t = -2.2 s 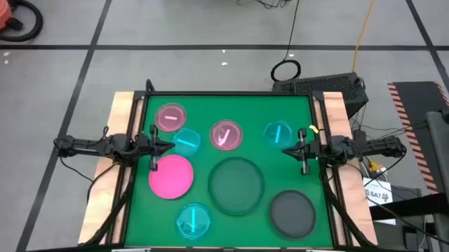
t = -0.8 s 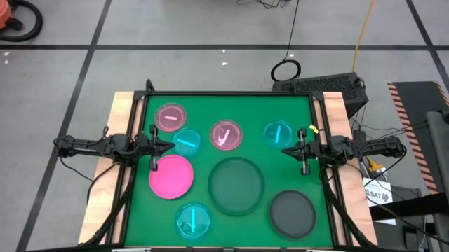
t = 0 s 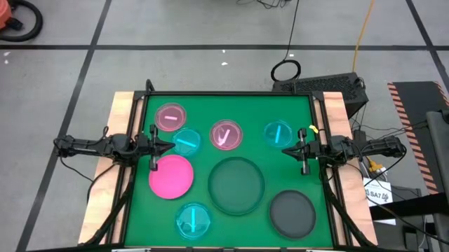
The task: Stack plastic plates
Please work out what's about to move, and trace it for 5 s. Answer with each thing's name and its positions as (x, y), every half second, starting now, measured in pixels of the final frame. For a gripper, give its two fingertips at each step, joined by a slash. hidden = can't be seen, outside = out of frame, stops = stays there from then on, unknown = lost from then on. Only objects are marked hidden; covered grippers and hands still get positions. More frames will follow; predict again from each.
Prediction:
robot's left gripper: (175, 146)/(175, 147) (175, 146)/(175, 147) (175, 146)/(175, 147) (175, 146)/(175, 147) (175, 146)/(175, 147) (175, 146)/(175, 146) (175, 146)/(175, 147) (175, 146)/(175, 146) (175, 145)/(175, 146) (168, 140)/(168, 141) (156, 126)/(156, 127)
robot's right gripper: (281, 153)/(281, 152) (281, 153)/(281, 152) (281, 151)/(281, 151) (284, 148)/(284, 148) (289, 142)/(289, 142) (295, 131)/(295, 131) (293, 126)/(293, 126) (284, 137)/(284, 137) (283, 143)/(283, 143) (284, 147)/(284, 147) (285, 153)/(285, 153)

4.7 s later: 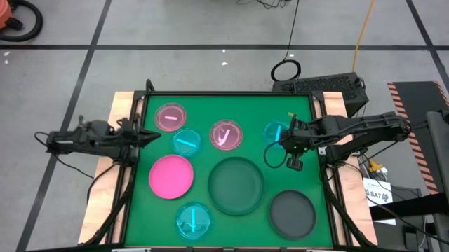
dark gray plate: (293, 214) (293, 214) (293, 214) (293, 214) (293, 214) (293, 214) (290, 215) (288, 217) (285, 218) stops
robot's left gripper: (162, 134)/(162, 135) (160, 124)/(160, 125) (184, 133)/(184, 134) (197, 159)/(197, 159) (206, 167)/(206, 167) stops
robot's right gripper: (285, 149)/(285, 149) (285, 160)/(285, 160) (286, 164)/(286, 164) (281, 177)/(281, 177) (286, 189)/(285, 184) (285, 190)/(284, 184) (280, 194)/(279, 187) (279, 194)/(278, 191) stops

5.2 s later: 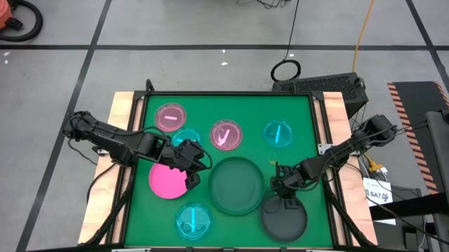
dark gray plate: (283, 218) (284, 219) (286, 224) (279, 222) (271, 218) (260, 202) (248, 186) (246, 184) (243, 181) (243, 178) (239, 178)
robot's right gripper: (279, 196)/(278, 192) (280, 195)/(280, 195) (284, 200)/(284, 200) (282, 196)/(282, 196) (279, 195)/(279, 195) (271, 184)/(271, 184) (265, 168)/(265, 168) (260, 164)/(260, 164) (260, 166)/(260, 166) (258, 165)/(258, 165) (254, 165)/(255, 165)

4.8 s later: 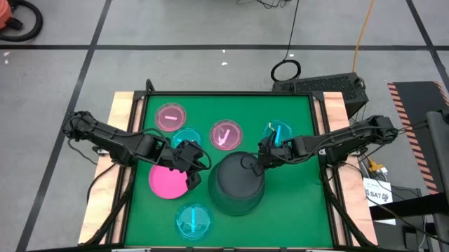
dark gray plate: (241, 175) (237, 183) (236, 184) stops
robot's left gripper: (206, 167)/(207, 168) (206, 167)/(206, 167) (206, 166)/(206, 167) (205, 166)/(206, 167) (205, 166)/(206, 167) (205, 166)/(206, 167) (205, 166)/(206, 167) (196, 166)/(196, 167) (179, 164)/(179, 164) (168, 163)/(170, 165) (161, 158)/(165, 162)
robot's right gripper: (257, 163)/(257, 163) (253, 170)/(253, 169) (252, 170)/(252, 170) (252, 174)/(252, 173) (252, 174)/(254, 172) (250, 174)/(254, 172) (250, 174)/(252, 172) (251, 168)/(255, 165) (256, 162)/(259, 158) (263, 165)/(266, 160) (265, 167)/(268, 163)

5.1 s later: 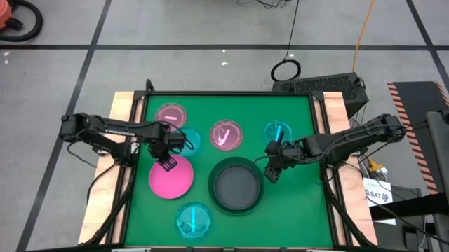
bright pink plate: (171, 176) (171, 176) (169, 174) (174, 176) (181, 174) (187, 168) (193, 161) (200, 155) (206, 161) (217, 167) (229, 175)
robot's left gripper: (159, 158)/(163, 162) (160, 157)/(163, 161) (161, 159)/(164, 163) (163, 162)/(163, 163) (170, 159)/(170, 159) (173, 155)/(173, 155) (177, 146)/(177, 146) (181, 140)/(182, 140) (186, 147)/(186, 147) (198, 155)/(199, 155) (210, 163)/(210, 164)
robot's right gripper: (265, 167)/(268, 163) (265, 167)/(268, 163) (265, 167)/(268, 162) (264, 165)/(267, 160) (264, 165)/(267, 160) (264, 165)/(267, 160) (264, 165)/(267, 160) (268, 167)/(270, 164) (274, 166)/(274, 166) (276, 166)/(276, 166) (278, 165)/(278, 165)

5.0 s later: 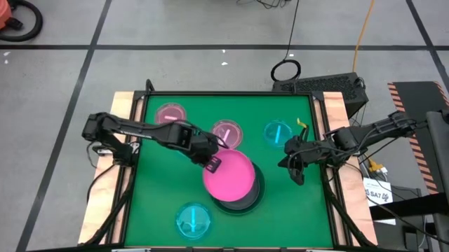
bright pink plate: (229, 175) (237, 183) (241, 185) (240, 186) (238, 187) stops
robot's left gripper: (210, 163)/(210, 164) (218, 171)/(219, 171) (221, 172)/(221, 173) (224, 178)/(225, 179) (224, 183)/(224, 183) (218, 176)/(219, 177) (219, 176)/(220, 177) (219, 173)/(220, 173) (216, 170)/(221, 173) (224, 152)/(228, 158) (219, 134)/(222, 140)
robot's right gripper: (278, 165)/(278, 165) (281, 161)/(281, 161) (280, 160)/(280, 160) (281, 163)/(281, 162) (282, 162)/(282, 162) (282, 162)/(282, 162) (281, 162)/(281, 162) (281, 162)/(281, 162) (281, 162)/(281, 162) (280, 157)/(280, 157) (280, 148)/(280, 148)

